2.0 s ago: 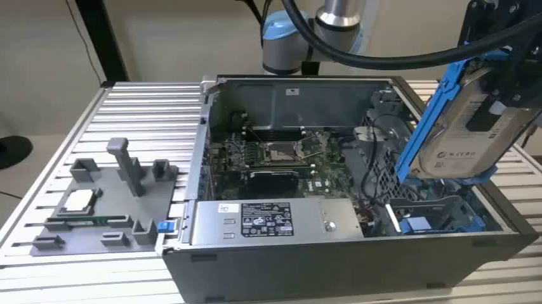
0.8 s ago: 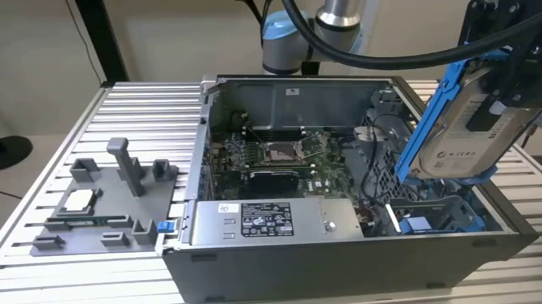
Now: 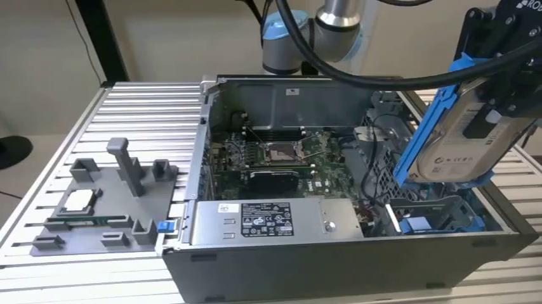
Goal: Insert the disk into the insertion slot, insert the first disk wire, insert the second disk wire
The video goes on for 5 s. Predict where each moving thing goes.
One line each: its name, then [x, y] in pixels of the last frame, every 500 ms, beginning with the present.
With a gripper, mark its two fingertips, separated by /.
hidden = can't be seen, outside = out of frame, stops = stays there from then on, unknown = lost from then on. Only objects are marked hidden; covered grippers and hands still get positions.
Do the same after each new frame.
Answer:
hard disk in blue caddy: [470, 127] [474, 136] [475, 144] [475, 151] [472, 156] [470, 162] [467, 165] [462, 169] [458, 172] [456, 175] [455, 179]
gripper: [464, 127]/[464, 127] [467, 136]/[467, 136] [467, 143]/[467, 143] [466, 150]/[466, 150] [464, 155]/[464, 155] [463, 160]/[463, 160] [458, 164]/[458, 164] [453, 165]/[453, 165] [450, 168]/[450, 168] [449, 170]/[449, 170] [447, 175]/[447, 175]

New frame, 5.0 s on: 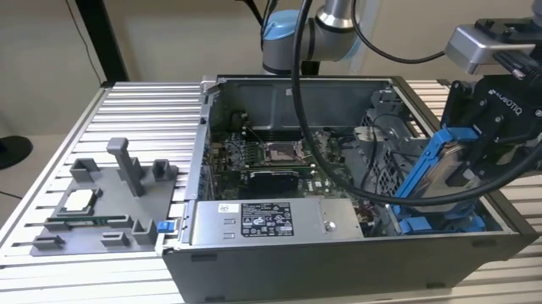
hard disk in blue caddy: [455, 179] [452, 183] [449, 187] [446, 191] [443, 195] [440, 200] [435, 208] [425, 223] [421, 230] stops
gripper: [447, 175]/[447, 175] [444, 179]/[444, 179] [440, 183]/[440, 183] [437, 188]/[437, 188] [434, 192]/[434, 192] [432, 194]/[432, 194] [424, 163]/[454, 217] [428, 156]/[460, 210] [435, 144]/[470, 198] [430, 138]/[464, 191] [427, 135]/[460, 185]

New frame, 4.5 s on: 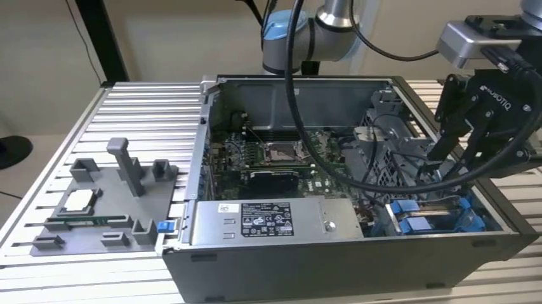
gripper: [430, 138]/[464, 191] [427, 135]/[460, 185] [423, 135]/[455, 184] [426, 135]/[458, 184] [425, 135]/[457, 184] [422, 133]/[453, 182] [420, 133]/[450, 182] stops

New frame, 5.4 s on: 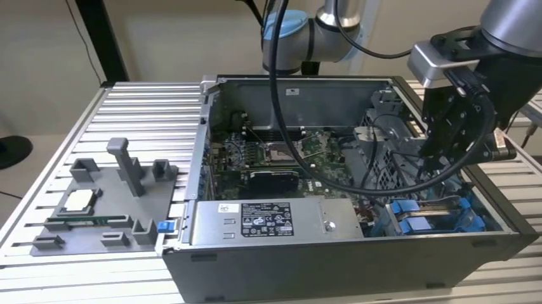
gripper: [418, 131]/[449, 181] [418, 131]/[449, 181] [428, 160]/[428, 160] [428, 160]/[428, 160] [429, 163]/[429, 163] [436, 173]/[436, 173] [441, 179]/[441, 179] [443, 184]/[443, 184] [445, 187]/[445, 187] [450, 188]/[450, 188] [456, 187]/[456, 187]

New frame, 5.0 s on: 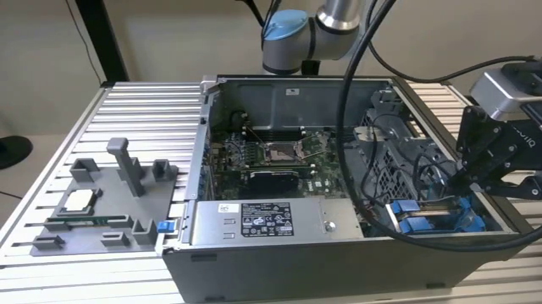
gripper: [456, 187]/[456, 187] [456, 187]/[456, 187] [456, 187]/[456, 187] [455, 188]/[455, 188] [455, 188]/[455, 188] [452, 189]/[452, 189] [450, 192]/[450, 192] [449, 194]/[449, 194] stops

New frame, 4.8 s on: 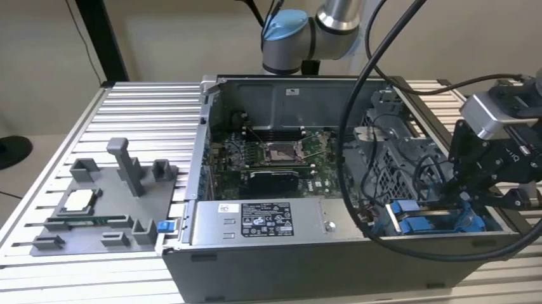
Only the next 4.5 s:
gripper: [447, 195]/[447, 195] [446, 195]/[446, 195] [446, 196]/[446, 196] [445, 197]/[445, 197] [444, 198]/[444, 198] [442, 200]/[442, 200] [445, 197]/[445, 197] [453, 188]/[453, 188] [456, 186]/[456, 186] [462, 185]/[462, 185]

